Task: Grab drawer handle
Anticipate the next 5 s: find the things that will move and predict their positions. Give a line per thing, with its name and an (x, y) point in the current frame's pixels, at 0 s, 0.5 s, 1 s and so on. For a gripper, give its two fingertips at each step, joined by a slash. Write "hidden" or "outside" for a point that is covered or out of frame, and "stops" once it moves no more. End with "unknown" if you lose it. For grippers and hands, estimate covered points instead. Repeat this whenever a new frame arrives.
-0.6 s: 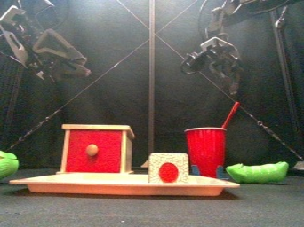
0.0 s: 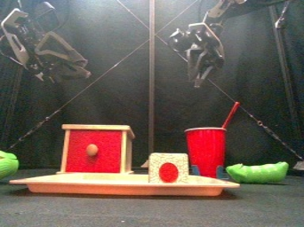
left gripper: (90, 73)/(88, 77) (91, 78)/(88, 86) (91, 83)/(87, 95) (91, 94)/(84, 111) (91, 115)/(77, 136) (97, 116)/(79, 138) (101, 124)/(80, 145) (101, 128)/(80, 148) (103, 132)/(82, 152) (104, 136)/(82, 156) (102, 143)/(86, 158)
right gripper: (196, 87)/(199, 87) (182, 80)/(184, 81) (167, 74)/(169, 75) (152, 76)/(153, 77) (135, 90)/(136, 91) (121, 113)/(123, 114) (118, 125)/(120, 125) stops

